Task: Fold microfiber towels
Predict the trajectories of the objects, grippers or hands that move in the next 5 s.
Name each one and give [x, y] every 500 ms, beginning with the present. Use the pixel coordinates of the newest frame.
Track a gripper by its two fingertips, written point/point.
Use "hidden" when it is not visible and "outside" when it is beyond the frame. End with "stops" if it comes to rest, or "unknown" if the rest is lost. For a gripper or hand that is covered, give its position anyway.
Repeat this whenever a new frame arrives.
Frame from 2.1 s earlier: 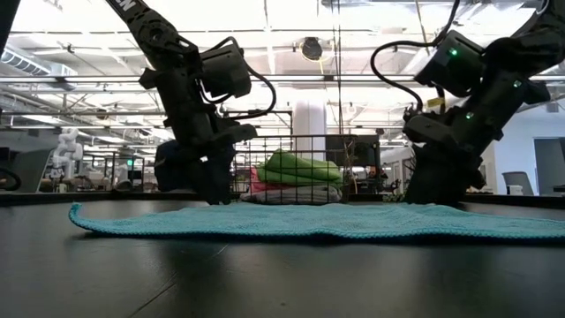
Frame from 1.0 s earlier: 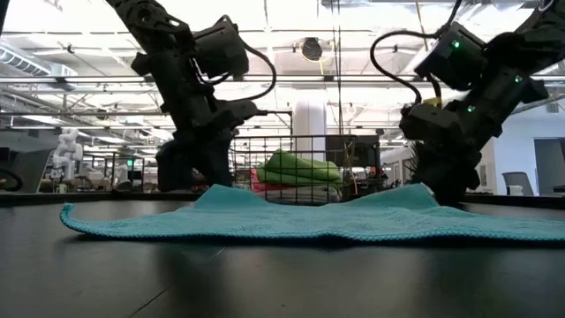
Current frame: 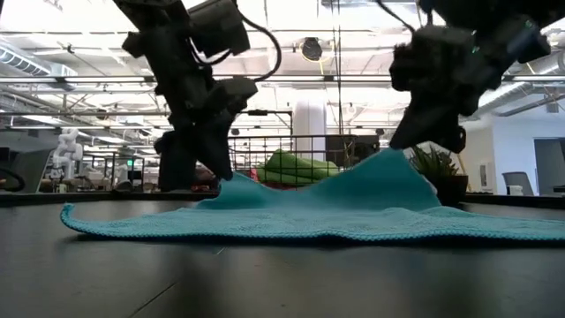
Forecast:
teal microfiber towel: [330, 206] [330, 192] [332, 178] [329, 179] [317, 202] [305, 218] [302, 222] stops
left gripper: [227, 180]/[231, 178] [192, 159]/[198, 157] [165, 137]/[171, 136] [134, 138]/[143, 136] [85, 171]/[96, 169] [28, 193]/[49, 187] outside [166, 190]/[187, 185] [160, 198]/[168, 196] [148, 203]/[156, 201] [139, 203]/[146, 201]
right gripper: [395, 149]/[389, 147] [443, 121]/[437, 118] [508, 98]/[502, 95] [563, 88]/[556, 86] outside outside outside [470, 174]/[461, 170] [452, 199]/[445, 196] [433, 201]/[426, 199] [452, 200]/[444, 197]

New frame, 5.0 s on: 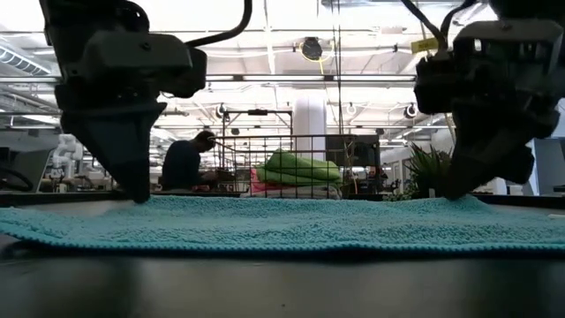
teal microfiber towel: [302, 223] [304, 224] [316, 217] [330, 212] [351, 212] stops
left gripper: [139, 203]/[146, 201] [140, 216]/[149, 215] [173, 211]/[182, 210] [200, 208]/[208, 206] [213, 202]/[219, 201] [229, 168]/[235, 166] [235, 155]/[241, 152] [230, 161]/[239, 159] [225, 172]/[235, 171] [223, 179]/[233, 177] [217, 178]/[224, 175]
right gripper: [452, 200]/[444, 197] [457, 218]/[446, 215] [437, 215]/[427, 212] [427, 211]/[419, 210] [435, 203]/[428, 201] [424, 172]/[418, 169] [421, 160]/[415, 156] [422, 160]/[416, 156] [422, 160]/[416, 156] [436, 167]/[429, 163] [452, 173]/[444, 169]

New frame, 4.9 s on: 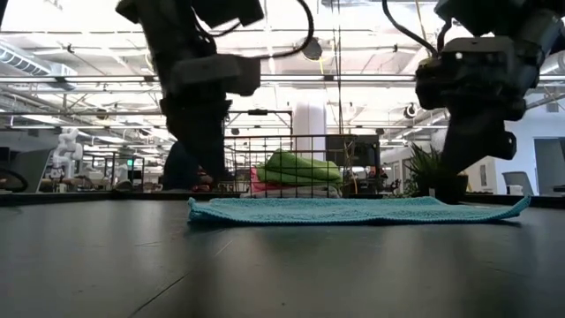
left gripper: [217, 181]/[225, 178] [215, 163]/[221, 161] [210, 174]/[221, 172] [207, 184]/[220, 181] [204, 194]/[217, 192] [200, 205]/[214, 202] [184, 206]/[197, 203] [174, 182]/[186, 179] [186, 146]/[197, 141] [199, 146]/[216, 135] [202, 185]/[223, 176]
right gripper: [450, 176]/[442, 171] [458, 164]/[449, 160] [483, 181]/[472, 175] [498, 191]/[485, 184] [497, 191]/[484, 184] [496, 191]/[484, 184] [496, 191]/[484, 184] [496, 191]/[483, 184] [486, 186]/[474, 178] [478, 181]/[467, 174] [475, 177]/[464, 170]

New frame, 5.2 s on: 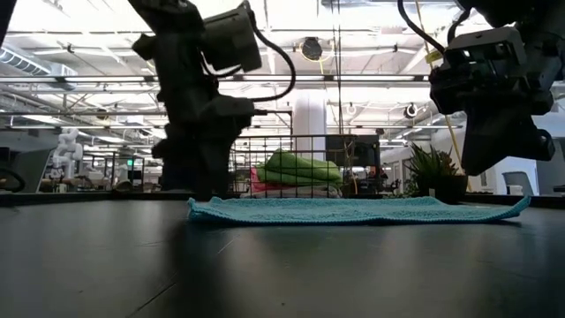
teal microfiber towel: [351, 211] [351, 211] [351, 211] [351, 211] [355, 209] [358, 208] [365, 203] [376, 197] [383, 190] [388, 183] [427, 175]
left gripper: [202, 202]/[224, 195] [211, 205]/[233, 200] [216, 207]/[230, 203] [223, 206]/[231, 203] [241, 194]/[249, 192] [258, 183]/[266, 180] [296, 143]/[301, 141] [320, 127]/[323, 124] [337, 112]/[340, 109] [354, 96]/[357, 94] [439, 91]/[441, 87]
right gripper: [473, 176]/[463, 169] [473, 177]/[463, 169] [473, 177]/[463, 169] [473, 177]/[462, 169] [473, 177]/[462, 169] [473, 177]/[462, 169] [472, 176]/[462, 169] [449, 126]/[440, 121] [448, 84]/[440, 81] [453, 48]/[447, 44] [474, 35]/[468, 32]

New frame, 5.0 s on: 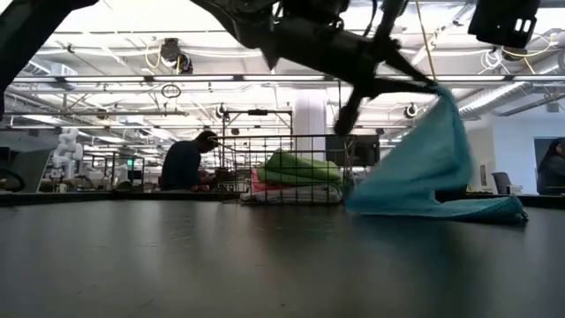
teal microfiber towel: [427, 175] [438, 181] [441, 186] [445, 195] [445, 195] [445, 195] [445, 195] [447, 196] [450, 197] [434, 197] [431, 197]
left gripper: [439, 91]/[441, 87] [451, 114]/[455, 110] [457, 115]/[469, 97] [466, 99]/[478, 73] [437, 115]/[448, 96] [408, 131]/[418, 118] [380, 148]/[388, 140] [392, 167]/[400, 161] [404, 187]/[413, 181] [406, 199]/[414, 193] [374, 192]/[383, 185]
right gripper: [474, 35]/[468, 32] [487, 38]/[482, 34] [490, 36]/[485, 33] [479, 38]/[473, 34] [462, 84]/[455, 81] [445, 131]/[436, 127] [428, 178]/[418, 173] [438, 184]/[427, 179] [448, 190]/[436, 185] [429, 188]/[420, 183] [400, 151]/[394, 147]

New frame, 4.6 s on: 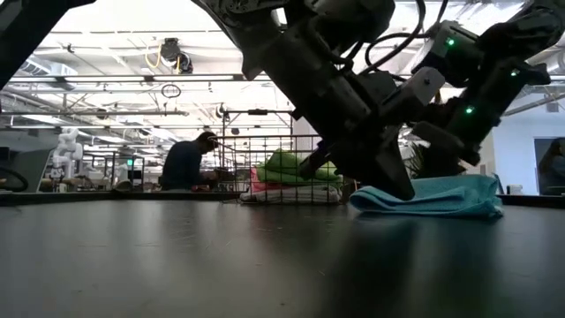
teal microfiber towel: [431, 197] [431, 197] [431, 197] [431, 197] [431, 197] [431, 197] [429, 198] [434, 195] [444, 191] [458, 198] [459, 200]
left gripper: [406, 201]/[414, 194] [369, 191]/[378, 184] [331, 155]/[339, 150] [286, 116]/[293, 112] [237, 73]/[244, 69] stops
right gripper: [426, 187]/[417, 183] [397, 145]/[390, 141] [443, 140]/[436, 136] [476, 152]/[464, 148] [499, 179]/[479, 175] [493, 197]/[467, 186] [472, 200]/[446, 189] [462, 185]/[446, 174] [464, 170]/[457, 159] [488, 180]/[474, 174] [511, 172]/[491, 172]

